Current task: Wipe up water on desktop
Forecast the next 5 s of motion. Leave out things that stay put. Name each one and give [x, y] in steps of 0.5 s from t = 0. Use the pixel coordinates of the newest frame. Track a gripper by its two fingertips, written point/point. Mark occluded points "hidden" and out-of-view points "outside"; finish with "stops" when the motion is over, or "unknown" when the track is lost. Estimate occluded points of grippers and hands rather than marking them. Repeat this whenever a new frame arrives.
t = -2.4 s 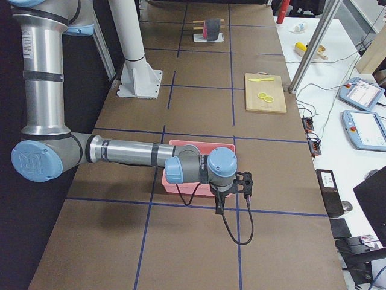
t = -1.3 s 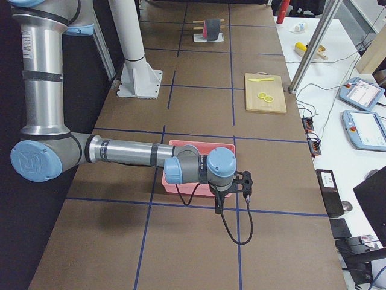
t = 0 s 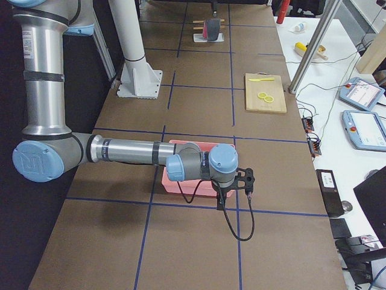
grey and pink cloth: [212, 30] [212, 30] [212, 30] [212, 29] [212, 29] [212, 29] [212, 28] [214, 25] [216, 16] [217, 14] [216, 22]
robot's left gripper: [213, 15]/[215, 18] [211, 19]/[212, 22] [210, 21]/[211, 22] [210, 22]/[210, 22] [210, 21]/[211, 22] [210, 21]/[211, 21] [211, 20]/[211, 20] [213, 18]/[213, 18] [216, 9]/[216, 9] outside outside
robot's right gripper: [222, 183]/[221, 205] [222, 183]/[221, 205] [222, 183]/[221, 205] [222, 184]/[221, 205] [222, 184]/[221, 205] [222, 184]/[221, 205] [222, 184]/[221, 205] [222, 183]/[221, 205] [224, 179]/[223, 200] [227, 172]/[227, 193] [229, 157]/[232, 177]

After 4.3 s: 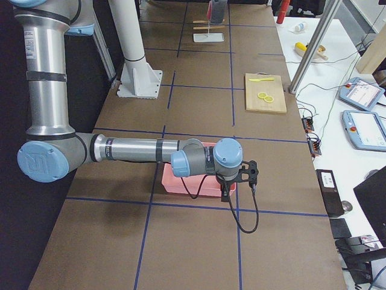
grey and pink cloth: [217, 10] [217, 19] [216, 27] [213, 35] [210, 43] [207, 52] [208, 54] [210, 55] [212, 56] [211, 58] [207, 60]
robot's left gripper: [217, 3]/[217, 3] outside [216, 12]/[217, 12] [210, 36]/[210, 36] [204, 42]/[204, 42] [205, 43]/[205, 43] [208, 44]/[208, 44] [211, 47]/[211, 47] [212, 47]/[212, 47] [212, 48]/[212, 48] [206, 52]/[207, 52]
robot's right gripper: [226, 175]/[225, 196] [228, 165]/[230, 186] [231, 150]/[234, 170] [232, 147]/[237, 165] [233, 139]/[240, 156] [234, 97]/[243, 110] [220, 72]/[230, 82] [209, 63]/[218, 72] [200, 61]/[209, 69] [194, 61]/[204, 69] [194, 60]/[203, 68]

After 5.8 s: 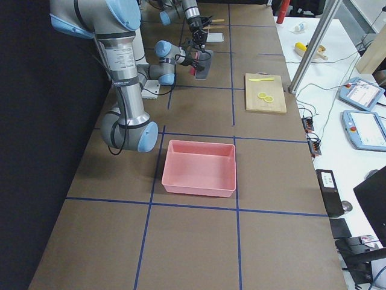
grey and pink cloth: [202, 65] [202, 65] [202, 65] [202, 64] [202, 64] [202, 64] [204, 67] [205, 69] [210, 81] [212, 94] [212, 106]
robot's left gripper: [202, 54]/[203, 54] [203, 55]/[203, 54] [203, 55]/[203, 54] [203, 55]/[203, 54] [203, 55]/[203, 54] [201, 55]/[205, 53] [199, 54]/[207, 49] [206, 47]/[214, 44] [207, 38]/[215, 36] [205, 24]/[211, 26] [208, 11]/[210, 16]
robot's right gripper: [195, 61]/[204, 69] [197, 62]/[203, 67] [198, 62]/[203, 67] [200, 64]/[201, 64] [200, 63]/[200, 64] [200, 63]/[201, 64] [200, 63]/[201, 64] [203, 69]/[204, 69] [211, 81]/[211, 81] [213, 91]/[214, 91] [214, 104]/[214, 105]

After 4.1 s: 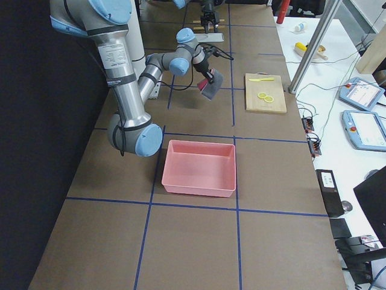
grey and pink cloth: [211, 84] [212, 97] [213, 109] [210, 116] [204, 115] [199, 114] [193, 108] [189, 104] [197, 112] [204, 120] [211, 128]
robot's left gripper: [207, 35]/[215, 34] [205, 21]/[210, 23] [209, 8]/[211, 14] outside/[213, 4] outside outside outside outside outside outside outside
robot's right gripper: [212, 83]/[212, 83] [214, 93]/[214, 94] [214, 108]/[214, 108] [214, 118]/[215, 118] [205, 121]/[205, 122] [197, 112]/[197, 112] [189, 102]/[190, 102] [188, 99]/[188, 99] [199, 107]/[199, 108] [214, 122]/[214, 123] [217, 127]/[217, 127]

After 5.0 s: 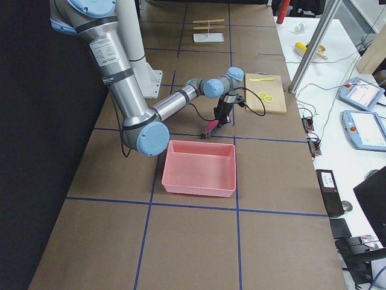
grey and pink cloth: [211, 128] [201, 117] [190, 106] [197, 103] [210, 103] [222, 106] [219, 123] [208, 148] [205, 163] [203, 175] [203, 175]
robot's right gripper: [217, 127]/[218, 127] [207, 115]/[207, 115] [190, 101]/[190, 101] [187, 97]/[188, 98] [205, 100]/[205, 100] [224, 101]/[224, 102] [217, 117]/[217, 118] [206, 145]/[206, 145] [205, 154]/[205, 157] [210, 149]/[212, 165] [218, 163]/[222, 183]

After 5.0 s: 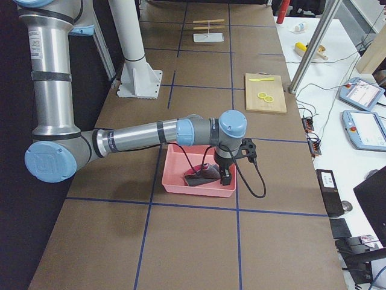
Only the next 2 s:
robot's right gripper: [218, 163]/[223, 182] [217, 174]/[221, 195] [218, 188]/[219, 210] [218, 190]/[219, 213] [218, 192]/[218, 215]

